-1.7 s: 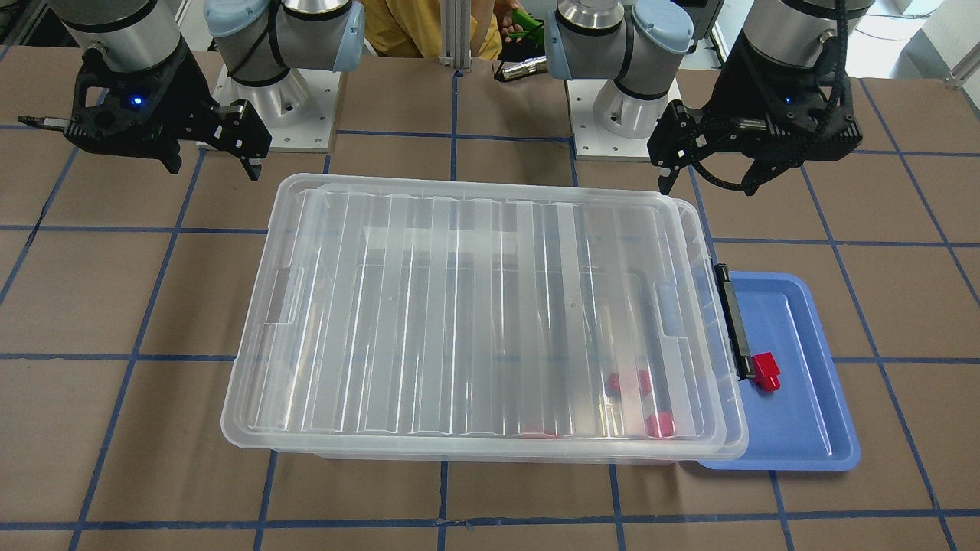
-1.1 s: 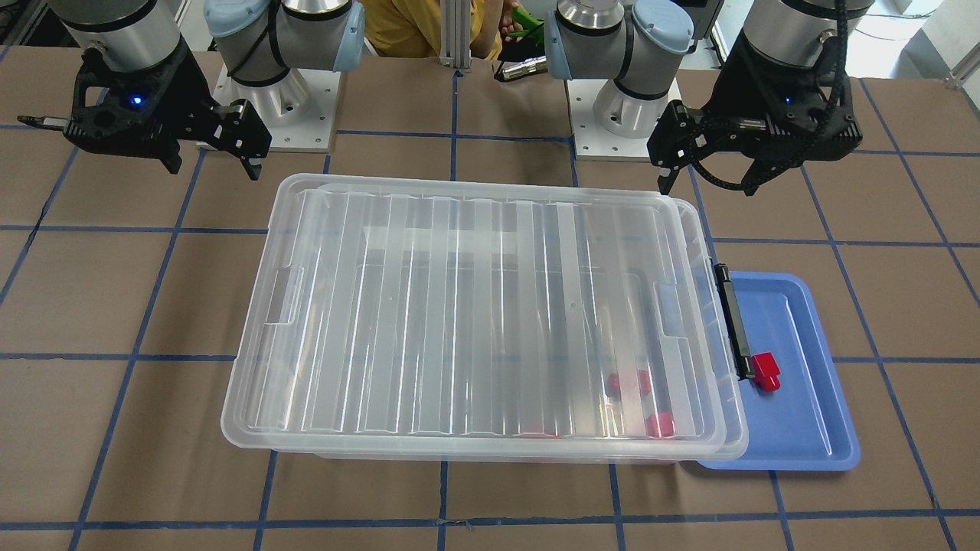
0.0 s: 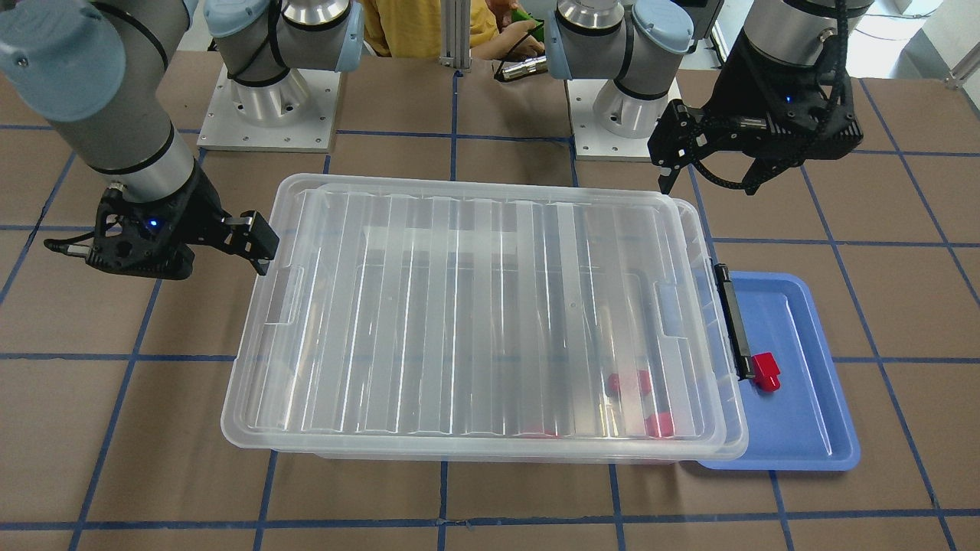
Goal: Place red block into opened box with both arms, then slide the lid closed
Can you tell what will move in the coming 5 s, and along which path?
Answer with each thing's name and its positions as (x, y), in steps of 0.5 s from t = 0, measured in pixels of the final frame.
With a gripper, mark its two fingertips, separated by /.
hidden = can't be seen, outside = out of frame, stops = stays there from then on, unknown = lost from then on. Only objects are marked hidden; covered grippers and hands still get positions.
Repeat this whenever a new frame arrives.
clear plastic lid: (479, 311) (476, 310) (472, 309) (447, 309) (401, 309) (372, 308) (350, 308) stops
robot's left gripper: (745, 186)/(668, 185) (745, 185)/(668, 184) (745, 185)/(668, 184) (745, 185)/(668, 184) (745, 185)/(668, 184) (745, 186)/(668, 185) (744, 186)/(667, 185) (744, 185)/(667, 184) (744, 186)/(667, 185) (760, 194)/(685, 195) (832, 224)/(766, 228)
robot's right gripper: (262, 266)/(193, 260) (273, 284)/(208, 279) (272, 289)/(206, 285) (248, 291)/(181, 290) (199, 292)/(129, 294) (162, 291)/(91, 295) (143, 289)/(72, 295) (138, 287)/(66, 293) (127, 278)/(52, 282) (134, 215)/(56, 212) (145, 182)/(67, 174)

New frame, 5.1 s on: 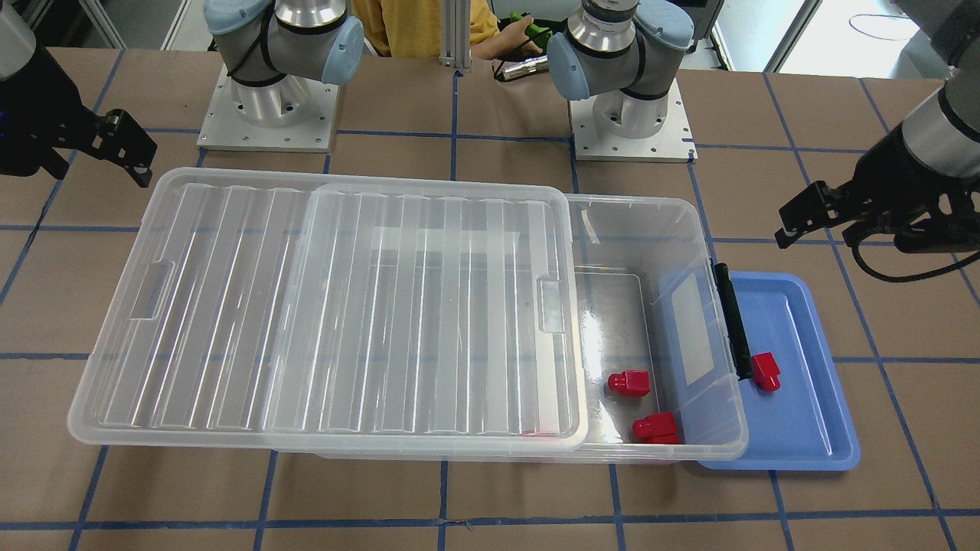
red block: (764, 370) (764, 370) (764, 370) (764, 370) (764, 370) (766, 371) (779, 363) (804, 344) (772, 330) (680, 321) (647, 331)
robot's left gripper: (846, 239)/(784, 240) (855, 299)/(801, 297) (844, 335)/(793, 336) (807, 342)/(763, 348) (789, 347)/(749, 353) (777, 351)/(746, 358) (775, 356)/(760, 359) (820, 337)/(802, 339) (785, 298)/(763, 298) (678, 298)/(656, 297) (654, 314)/(633, 313)
robot's right gripper: (144, 181)/(66, 173) (147, 177)/(69, 169) (156, 176)/(79, 169) (161, 176)/(83, 170) stops

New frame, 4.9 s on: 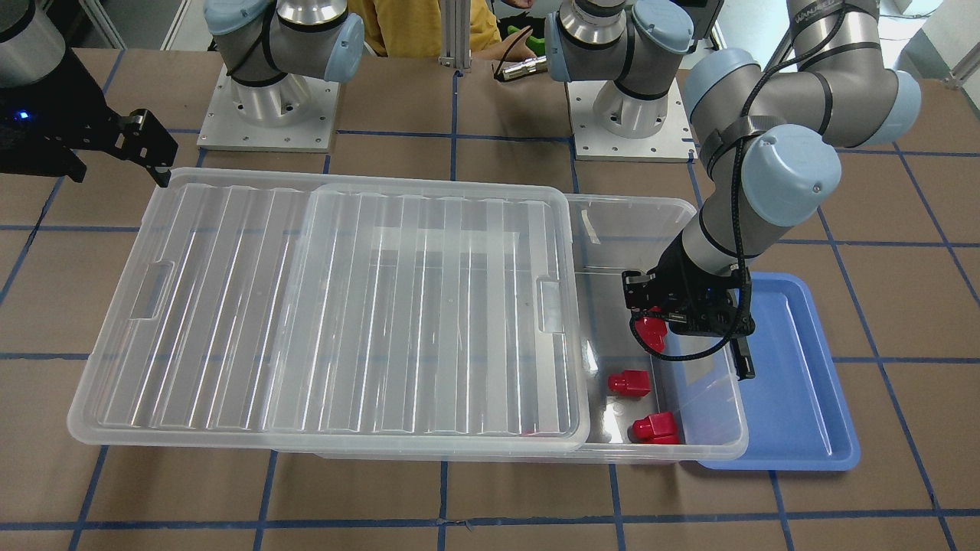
red block: (651, 332) (637, 329) (628, 326) (623, 325) (619, 327) stops
robot's left gripper: (658, 312)/(637, 311) (642, 313)/(623, 312) (634, 308)/(615, 307) (630, 310)/(612, 309) (629, 310)/(611, 309) (641, 312)/(608, 310) (670, 315)/(613, 312) (705, 280)/(638, 276) (734, 217)/(659, 211) (739, 202)/(663, 196) (733, 193)/(655, 186)
robot's right gripper: (164, 181)/(85, 176) (164, 181)/(86, 176) (172, 183)/(95, 177) (172, 184)/(95, 179) (172, 185)/(95, 179) (170, 187)/(93, 181) (165, 189)/(88, 183) (128, 226)/(52, 219) (109, 250)/(34, 243) (115, 262)/(43, 257) (120, 268)/(50, 264)

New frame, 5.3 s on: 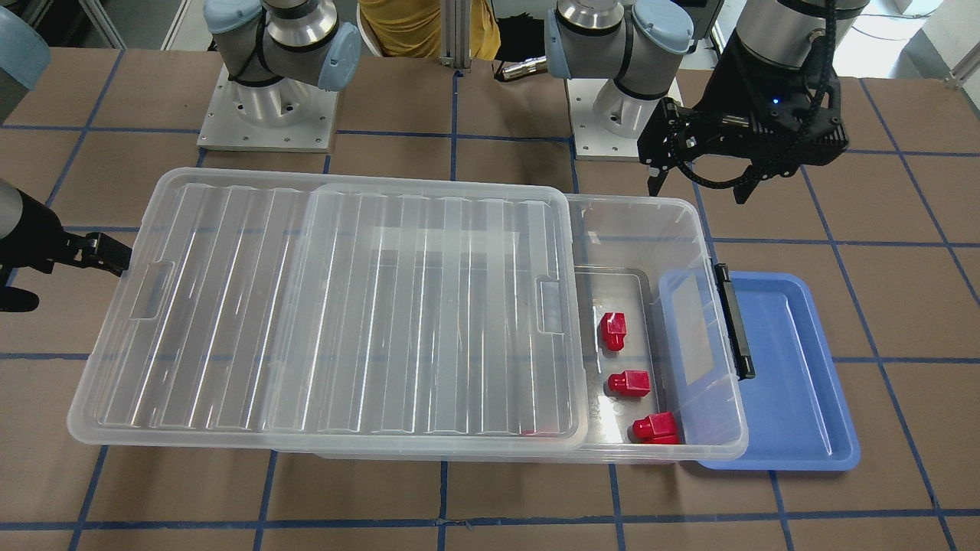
clear plastic lid: (343, 308) (351, 308) (390, 309) (432, 310) (474, 312) (495, 314) stops
robot's right gripper: (123, 270)/(53, 266) (130, 273)/(62, 266) (152, 279)/(87, 273) (198, 284)/(133, 278) (251, 288)/(187, 280) (272, 296)/(208, 288) (245, 285)/(174, 277) (222, 205)/(141, 196) (243, 184)/(164, 176) stops

